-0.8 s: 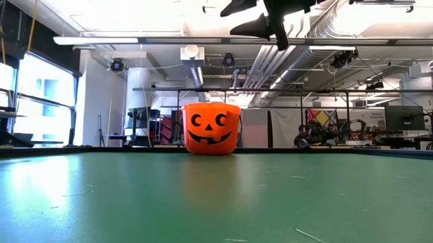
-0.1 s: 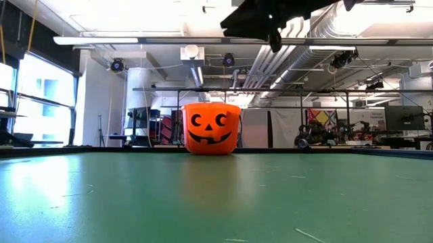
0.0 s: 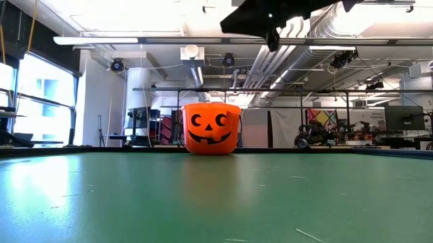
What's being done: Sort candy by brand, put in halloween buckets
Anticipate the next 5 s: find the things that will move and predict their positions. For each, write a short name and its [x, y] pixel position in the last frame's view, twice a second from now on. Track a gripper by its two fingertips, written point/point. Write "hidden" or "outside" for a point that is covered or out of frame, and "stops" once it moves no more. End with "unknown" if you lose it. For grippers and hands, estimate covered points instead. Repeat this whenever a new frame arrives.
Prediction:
robot's left gripper: outside outside outside outside [203, 22]/[203, 22] [192, 49]/[192, 49] [170, 65]/[170, 65] [137, 72]/[137, 72] [123, 77]/[123, 77] [117, 80]/[117, 80] [118, 85]/[118, 84]
robot's right gripper: [221, 28]/[222, 31] [221, 24]/[222, 25] [225, 27]/[225, 27] [224, 28]/[224, 28] [264, 53]/[264, 53] [299, 70]/[299, 70] [326, 73]/[326, 73] [333, 84]/[333, 84] [333, 82]/[333, 82] [333, 83]/[333, 83] [334, 86]/[334, 86]

